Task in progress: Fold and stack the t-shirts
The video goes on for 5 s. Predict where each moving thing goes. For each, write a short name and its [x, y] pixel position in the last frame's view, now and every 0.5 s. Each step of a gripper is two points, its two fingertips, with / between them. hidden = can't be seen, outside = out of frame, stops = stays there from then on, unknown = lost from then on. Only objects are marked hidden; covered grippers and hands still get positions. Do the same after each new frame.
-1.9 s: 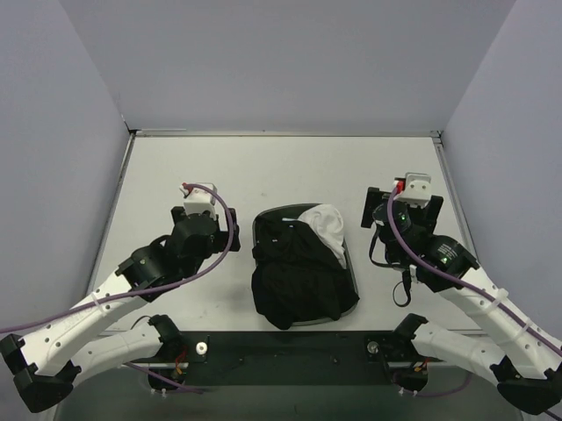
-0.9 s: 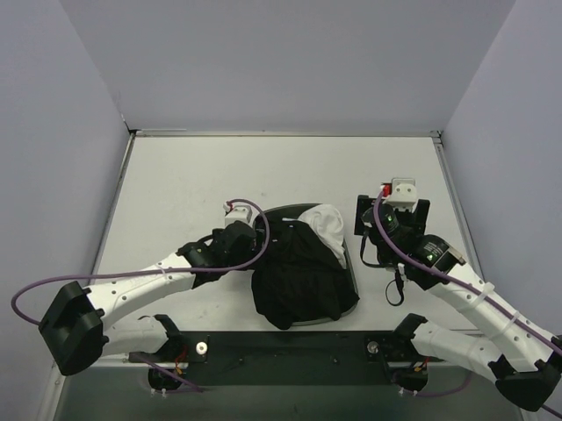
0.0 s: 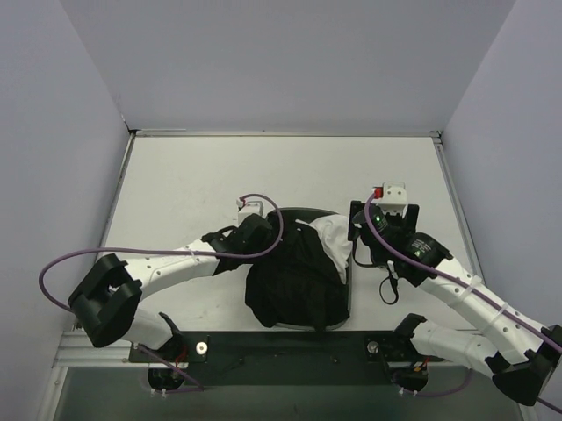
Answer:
grey plastic bin: [305, 268] [296, 228] [338, 208] stops
black t-shirt with white lettering: [295, 259] [288, 218] [329, 199] [330, 199] [330, 199] [317, 192] [315, 200] [320, 215] [338, 232] stops
plain black t-shirt: [296, 279] [291, 236] [329, 215] [330, 215] [330, 215] [302, 197] [289, 211] [296, 229] [309, 243] stops
white t-shirt: [327, 244] [312, 201] [354, 187] [355, 187] [355, 187] [349, 192] stops
left gripper: [263, 225]/[270, 223] [256, 185]/[263, 185] [300, 165]/[307, 165] [259, 171]/[284, 168] [215, 176]/[259, 172] [192, 188]/[241, 182] [184, 195]/[231, 187] [181, 199]/[227, 190] [181, 203]/[227, 194] [183, 207]/[230, 199] [184, 211]/[231, 203]
right gripper: [356, 202]/[414, 206] [352, 206]/[408, 208] [361, 210]/[415, 209] [340, 199]/[380, 199] [319, 188]/[343, 188] [287, 161]/[297, 161] [271, 172]/[278, 170] [298, 181]/[347, 178] [320, 184]/[370, 183] [302, 174]/[339, 175] [298, 170]/[319, 172]

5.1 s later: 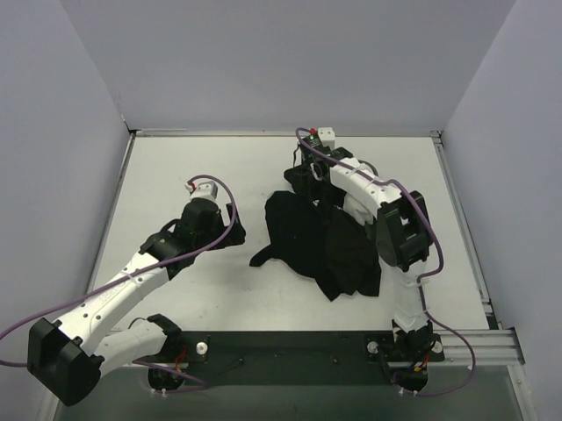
black t-shirt with white lettering: [338, 232] [338, 232] [342, 176] [355, 167] [308, 174] [255, 205] [249, 226] [246, 235] [246, 234] [244, 231] [233, 224]
left gripper: [184, 211]/[231, 203] [185, 212]/[232, 204] [185, 213]/[232, 205] [185, 214]/[232, 206] [181, 215]/[228, 207] [177, 216]/[224, 208] [197, 214]/[239, 208] [216, 198]/[253, 192] [225, 187]/[248, 182] [220, 180]/[225, 179] [187, 158]/[192, 157]
right gripper: [299, 171]/[318, 173] [307, 170]/[314, 171] [356, 68]/[362, 68] [380, 47]/[385, 46] [287, 73]/[291, 75] [225, 109]/[234, 112] [298, 158]/[337, 163] [329, 200]/[381, 197] [328, 220]/[382, 209] [330, 222]/[384, 213] [328, 221]/[383, 214]

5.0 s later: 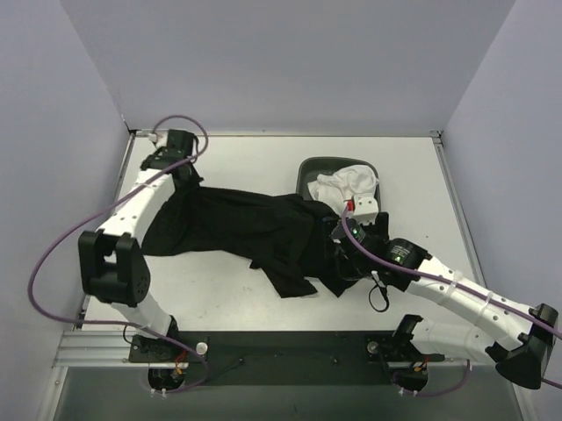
grey plastic bin: [339, 208] [339, 208] [339, 208] [339, 208] [339, 208] [339, 208] [339, 208] [339, 208] [339, 208] [362, 194] [388, 179]
black t-shirt with white lettering: [237, 225] [150, 200] [171, 245] [188, 246] [201, 248] [214, 250] [223, 252] stops
plain black t-shirt: [313, 243] [313, 243] [311, 244] [317, 235] [325, 224] [332, 213] [339, 215] [342, 214] [342, 214] [367, 199] [395, 182]
white t-shirt: [346, 191] [346, 191] [346, 191] hidden hidden hidden hidden [346, 191] [346, 191] [371, 177] [399, 164]
left gripper: [190, 159]/[195, 158] [124, 137]/[130, 136] [188, 197]/[193, 195] [211, 203]/[216, 201] [229, 211]/[235, 209] [248, 219]/[254, 217] [229, 214]/[263, 208] [204, 212]/[246, 205] [182, 213]/[225, 204] [182, 215]/[226, 207] [184, 217]/[228, 209]
right gripper: [328, 221]/[384, 214] [316, 226]/[365, 217] [308, 225]/[328, 223] [309, 210]/[323, 209] [312, 193]/[322, 192] [314, 177]/[322, 176] [295, 168]/[346, 160] [272, 210]/[312, 206] [283, 220]/[303, 216] [311, 210]/[323, 206] [338, 194]/[350, 191]

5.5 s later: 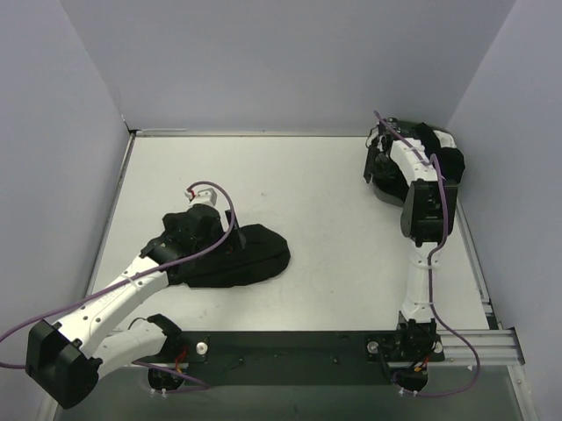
grey plastic bin: [415, 164] [415, 164] [416, 164] [421, 162] [428, 163] stops
black t-shirt with white lettering: [224, 252] [224, 252] [224, 252] [224, 252] [224, 252] [224, 252] [224, 252] [224, 252] [234, 243] [276, 210] [341, 243]
left gripper: [186, 219]/[230, 210] [188, 220]/[231, 211] [189, 220]/[232, 211] [188, 220]/[231, 212] [185, 219]/[228, 211] [156, 211]/[197, 200] [131, 218]/[165, 203] [130, 220]/[163, 204] [133, 221]/[166, 205] [141, 221]/[175, 206] [156, 220]/[192, 206]
right gripper: [366, 178]/[378, 175] [333, 172]/[362, 167] [326, 180]/[360, 176] [346, 180]/[379, 178] [351, 186]/[384, 184] [272, 219]/[310, 212] [224, 235]/[257, 229] [230, 239]/[242, 238] [252, 214]/[259, 213] [292, 148]/[312, 146] [325, 163]/[379, 157]

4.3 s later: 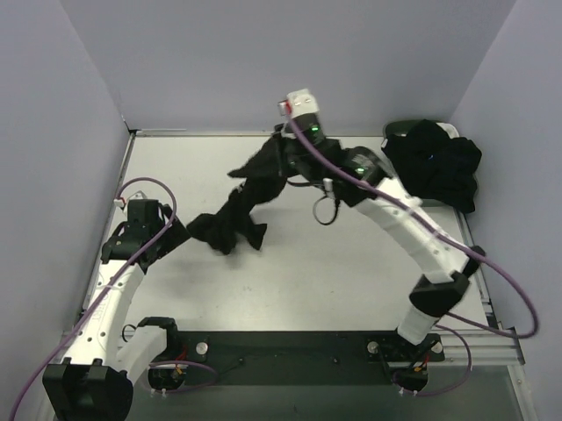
black t-shirt with white lettering: [246, 195] [311, 228] [351, 248] [351, 248] [351, 248] [346, 247] [318, 202] [311, 224] [314, 239] stops
left gripper: [134, 222]/[168, 206] [149, 221]/[185, 206] [165, 218]/[202, 205] [181, 211]/[220, 202] [189, 210]/[228, 202] [189, 211]/[229, 203] [192, 212]/[232, 204] [195, 212]/[235, 203] [191, 208]/[230, 197] [175, 207]/[213, 193] [147, 217]/[183, 199]
right gripper: [277, 140]/[282, 140] [310, 156]/[348, 152] [326, 166]/[379, 160] [315, 165]/[352, 161] [318, 170]/[335, 169] [307, 167]/[314, 167] [348, 129]/[354, 132] [380, 194]/[386, 197] [338, 203]/[362, 202] [279, 183]/[321, 180] [236, 191]/[270, 186]

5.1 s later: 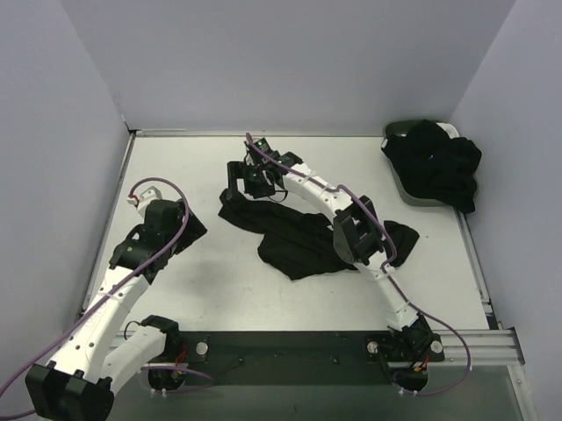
black t-shirt with white lettering: [317, 239] [309, 233] [300, 227] [299, 231] [304, 243] [307, 253] [307, 253] [307, 253] [298, 235] [294, 237] [301, 276]
left gripper: [148, 218]/[183, 201] [149, 221]/[184, 205] [150, 223]/[186, 209] [169, 220]/[204, 208] [200, 213]/[235, 204] [233, 206]/[266, 199] [259, 215]/[280, 209] [271, 226]/[281, 224] [247, 194]/[253, 193] [181, 165]/[184, 169] [105, 166]/[109, 170]
right gripper: [231, 196]/[263, 192] [235, 181]/[255, 179] [238, 165]/[248, 166] [270, 167]/[275, 169] [323, 182]/[328, 185] [367, 196]/[372, 199] [366, 200]/[370, 203] [367, 202]/[371, 204] [371, 183]/[374, 186] [417, 171]/[421, 175] [487, 175]/[491, 181]

